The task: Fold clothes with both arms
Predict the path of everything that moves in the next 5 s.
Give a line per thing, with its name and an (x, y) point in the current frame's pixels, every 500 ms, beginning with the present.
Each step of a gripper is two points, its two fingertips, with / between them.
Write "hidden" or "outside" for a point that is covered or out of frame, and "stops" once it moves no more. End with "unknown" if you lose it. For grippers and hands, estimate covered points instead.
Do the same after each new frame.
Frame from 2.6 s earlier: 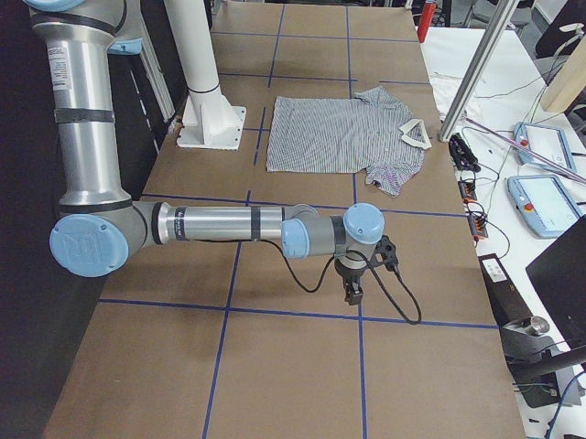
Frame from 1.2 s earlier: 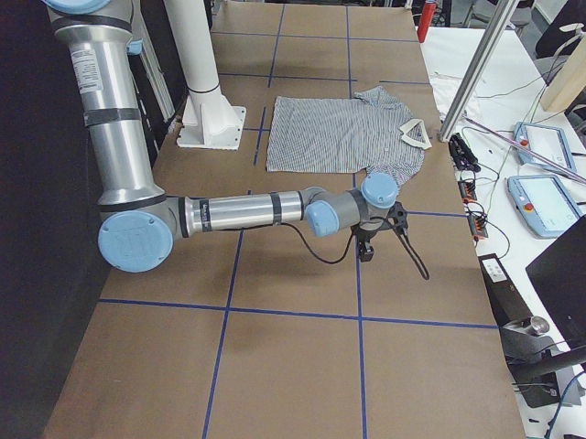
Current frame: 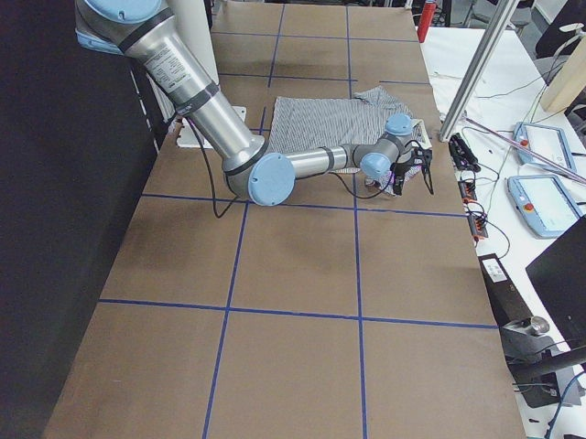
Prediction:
robot's left gripper: (353, 0)/(346, 7) (353, 0)/(347, 6) (354, 0)/(346, 6) outside/(346, 6) (353, 0)/(346, 6) (353, 1)/(346, 7) (353, 2)/(346, 7) (359, 17)/(354, 22) (370, 50)/(369, 56) (378, 74)/(379, 82) (380, 83)/(381, 89)
robot's right gripper: (402, 179)/(399, 194) (398, 184)/(396, 197) (397, 190)/(395, 198) (396, 191)/(396, 191) (390, 163)/(390, 163) (388, 146)/(388, 146) (390, 147)/(390, 147) (390, 137)/(390, 144) (382, 125)/(381, 144) (361, 131)/(360, 152) (359, 134)/(357, 155)

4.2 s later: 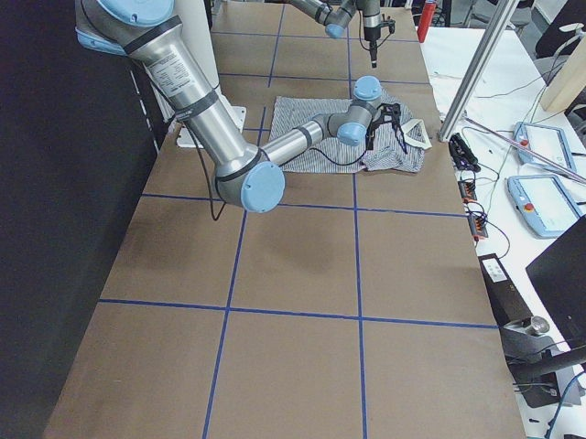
robot's left gripper: (374, 63)/(374, 70) (379, 80)/(380, 87) (381, 84)/(381, 90) (381, 86)/(381, 91) (382, 89)/(382, 89) (382, 91)/(382, 91) (383, 106)/(383, 106) (385, 107)/(386, 108) (362, 99)/(363, 103) (352, 94)/(353, 98) (352, 94)/(352, 98)
robot's right gripper: (371, 128)/(370, 149) (359, 132)/(358, 154) (358, 134)/(357, 155) (358, 134)/(357, 156) (358, 134)/(357, 156) (358, 133)/(357, 154) (358, 134)/(356, 155) (356, 133)/(355, 155) (328, 125)/(321, 145) (287, 144)/(276, 159) (281, 159)/(269, 171)

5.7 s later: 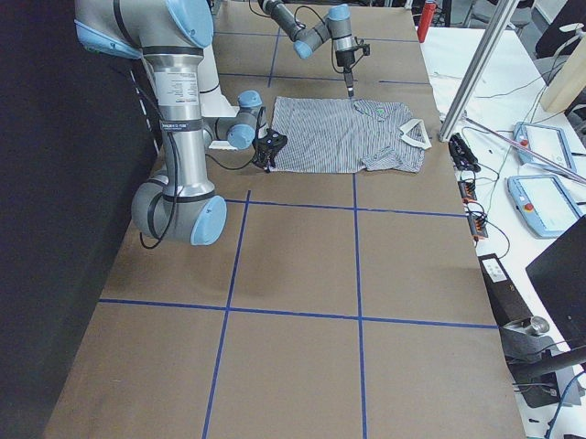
striped polo shirt: (346, 135) (347, 135) (347, 135) (347, 135) (347, 135) (347, 135) (347, 135) (344, 135) (336, 134) (332, 133) (338, 134)
robot's left gripper: (351, 94)/(351, 98) (349, 93)/(349, 96) (311, 91)/(313, 96) (286, 91)/(288, 97) (279, 93)/(281, 99) (277, 96)/(278, 101) (277, 97)/(278, 101) (277, 98)/(277, 99) (276, 95)/(276, 95) (255, 81)/(255, 82) (272, 80)/(273, 80)
robot's right gripper: (274, 166)/(267, 173) (271, 165)/(271, 165) (271, 160)/(270, 160) (271, 160)/(271, 160) (271, 160)/(270, 161) (270, 161)/(270, 161) (270, 161)/(270, 161) (270, 161)/(270, 161) (270, 160)/(270, 160) (252, 155)/(252, 156) (274, 144)/(273, 145)

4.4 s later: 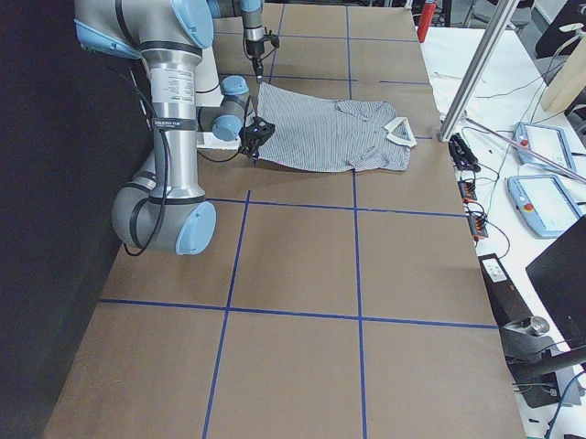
striped polo shirt: (331, 133) (336, 134) (343, 134) (355, 134) stops
robot's left gripper: (262, 85)/(262, 85) (261, 78)/(261, 78) (316, 82)/(316, 82) (360, 83)/(360, 83) (368, 89)/(368, 90) (370, 92)/(371, 92) (372, 88)/(375, 93) (372, 84)/(375, 88) stops
robot's right gripper: (258, 157)/(258, 158) (262, 146)/(262, 147) (316, 146)/(316, 146) (367, 157)/(367, 157) (384, 164)/(384, 164) (388, 164)/(386, 166) (392, 155)/(387, 162) (387, 150)/(378, 162) (369, 155)/(358, 168) (333, 158)/(321, 171) (330, 163)/(320, 173)

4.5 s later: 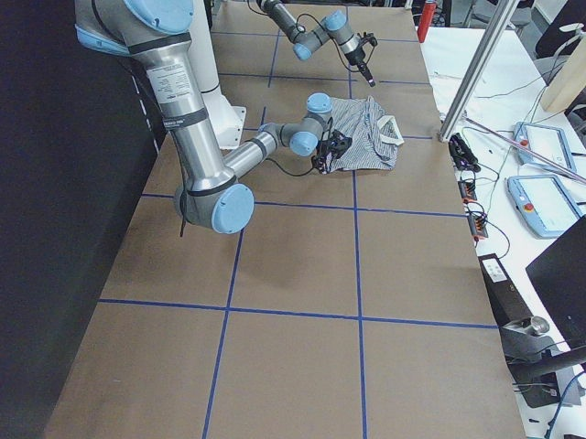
striped polo shirt: (356, 134) (356, 134) (356, 134) (347, 137) (316, 145) (289, 152) stops
robot's left gripper: (371, 83)/(374, 87) (370, 83)/(373, 88) (370, 84)/(372, 88) (370, 84)/(372, 88) (366, 86)/(368, 90) (336, 91)/(338, 93) (310, 86)/(313, 87) (286, 101)/(290, 105) (290, 107)/(293, 112) (294, 108)/(298, 113) (295, 108)/(298, 113)
robot's right gripper: (332, 158)/(321, 171) (330, 163)/(320, 173) (327, 169)/(327, 169) (307, 163)/(307, 164) (256, 154)/(256, 154) (227, 149)/(222, 154) (260, 124)/(245, 140) (306, 125)/(290, 142) (310, 127)/(295, 144) stops

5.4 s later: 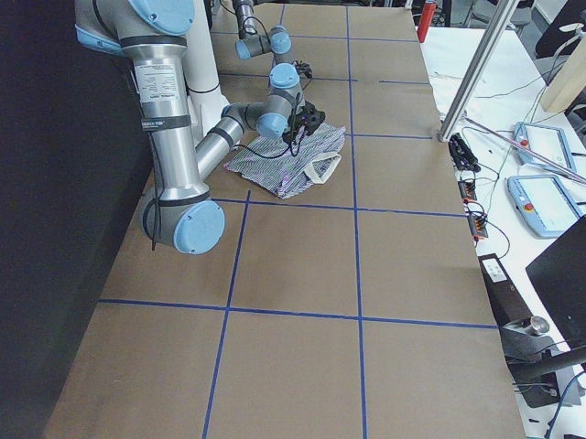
striped polo shirt: (289, 152) (289, 152) (304, 144) (322, 135) (335, 128) (340, 126) stops
robot's left gripper: (294, 107)/(297, 113) (295, 109)/(295, 110) (311, 100)/(311, 100) (365, 97)/(366, 97) (389, 92)/(392, 96) (370, 74)/(373, 78) (360, 67)/(363, 70) stops
robot's right gripper: (311, 127)/(295, 144) (311, 127)/(295, 144) (311, 128)/(296, 145) (311, 127)/(296, 144) (315, 119)/(301, 137) (307, 118)/(297, 135) (294, 118)/(293, 133) (296, 125)/(299, 137) (295, 132)/(299, 144) (289, 146)/(294, 157) (287, 140)/(292, 151)

